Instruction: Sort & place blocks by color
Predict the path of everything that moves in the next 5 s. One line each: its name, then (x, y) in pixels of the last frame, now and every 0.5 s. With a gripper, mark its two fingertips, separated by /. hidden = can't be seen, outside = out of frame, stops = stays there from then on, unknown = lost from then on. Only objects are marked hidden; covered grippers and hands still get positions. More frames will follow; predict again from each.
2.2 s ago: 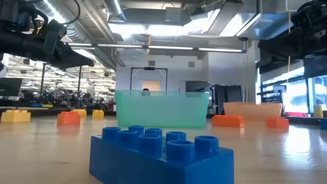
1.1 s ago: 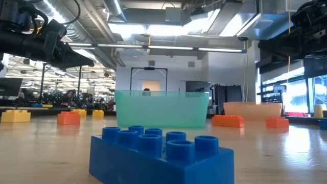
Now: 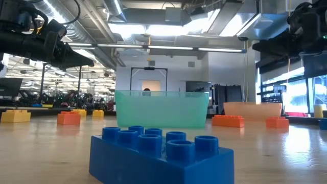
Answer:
small orange block: (277, 122) (277, 122) (277, 122) (277, 122) (277, 122) (277, 122) (277, 122) (277, 122) (262, 122) stops
robot's left gripper: (92, 62)/(92, 62) (92, 62)/(92, 62) (92, 62)/(92, 62) (91, 61)/(91, 61) (83, 59)/(83, 59) stops
robot's right gripper: (252, 47)/(252, 48) (247, 45)/(247, 45) (261, 45)/(261, 47) (274, 52)/(262, 58) (290, 72)/(274, 77) (290, 101)/(272, 101) (288, 113)/(273, 112) (288, 117)/(273, 116) (272, 117)/(259, 115) (268, 119)/(256, 117) (269, 131)/(257, 128)

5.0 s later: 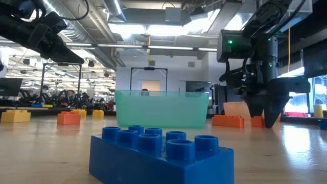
small orange block: (261, 122) (246, 109) (230, 96) (235, 97) (239, 98) (242, 98) hidden hidden hidden hidden hidden
robot's left gripper: (83, 61)/(83, 61) (83, 61)/(83, 61) (85, 59)/(85, 59) (89, 44)/(89, 44) (109, 43)/(109, 43) (120, 34)/(120, 34) (120, 33)/(120, 33) (120, 33)/(120, 33) (117, 34)/(117, 34) (117, 32)/(117, 32) (116, 29)/(116, 29)
robot's right gripper: (269, 131)/(257, 128) (263, 127)/(257, 125) (229, 99)/(230, 99) (224, 81)/(229, 81) (233, 88)/(239, 87) (235, 106)/(240, 104) (232, 113)/(238, 112) (234, 104)/(243, 101) (225, 60)/(229, 68) (231, 48)/(230, 59) (226, 85)/(230, 90)

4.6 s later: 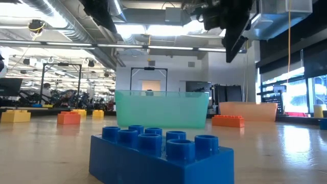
long orange block: (228, 121) (228, 121) (228, 121) (228, 121) (227, 121) (223, 95) (231, 83) (237, 98) (241, 109) hidden hidden
robot's right gripper: (228, 52)/(228, 63) (227, 91)/(231, 95) (221, 110)/(225, 111) (231, 125)/(233, 125) (232, 128)/(233, 127) (224, 98)/(227, 98) (230, 87)/(235, 86) (237, 103)/(242, 102) (239, 110)/(245, 109) (237, 111)/(247, 109) (240, 111)/(249, 109)

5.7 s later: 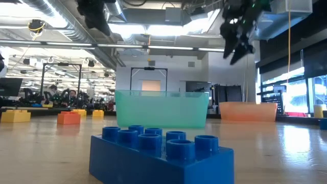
small orange block: (69, 118) (69, 118) (69, 118) (69, 118) (69, 118) (69, 118) (69, 118) (69, 118) (69, 118) (68, 118) (81, 100)
robot's left gripper: (110, 34)/(110, 34) (87, 41)/(88, 37) (75, 45)/(73, 40) (79, 51)/(77, 47) (75, 52)/(75, 45) (82, 60)/(70, 48) (83, 83)/(65, 79) (78, 111)/(54, 112) (77, 124)/(53, 127) (75, 125)/(57, 128) (72, 119)/(62, 120)
robot's right gripper: (223, 58)/(230, 64) (220, 43)/(223, 51) (221, 27)/(219, 41) (221, 27)/(219, 41) (221, 27)/(219, 41) stops

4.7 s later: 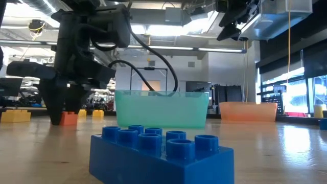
small orange block: (67, 119) (90, 87) (112, 55) (138, 41) (165, 28) (165, 32) (170, 28) (172, 28) (172, 28) (176, 30) (193, 43)
robot's left gripper: (72, 125)/(61, 127) (75, 102)/(68, 100) (116, 59)/(115, 54) (149, 37)/(149, 30) (169, 32)/(169, 23) (170, 34)/(170, 26) (173, 31)/(173, 23) (176, 28)/(176, 19) (176, 28)/(176, 17) (172, 38)/(172, 26) (162, 57)/(163, 50)
robot's right gripper: (219, 27)/(217, 40) (217, 25)/(214, 38) (206, 18)/(204, 31) (204, 22)/(201, 32) (189, 33)/(181, 34) (181, 26)/(172, 25) (175, 23)/(166, 21) (171, 24)/(165, 23) (170, 23)/(166, 23) (172, 28)/(169, 28) (184, 40)/(184, 40)

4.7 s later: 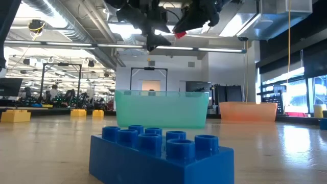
small orange block: (179, 32) (203, 50) (216, 67) (230, 84) (243, 101) (244, 104) (250, 116) stops
robot's left gripper: (170, 43)/(170, 32) (161, 57)/(163, 51) (161, 50)/(162, 44) (159, 44)/(161, 39) (156, 46)/(158, 41) (154, 47)/(156, 43) (126, 55)/(131, 51) (72, 54)/(80, 54) (12, 68)/(19, 74) outside/(5, 108) outside/(7, 120)
robot's right gripper: (175, 32)/(173, 32) (198, 53)/(199, 53) (230, 87)/(234, 87) (236, 104)/(240, 104) (236, 104)/(240, 104) (233, 104)/(240, 104) (225, 97)/(231, 99) (202, 70)/(205, 73) (188, 36)/(190, 41) (186, 20)/(187, 25) (185, 18)/(186, 24)

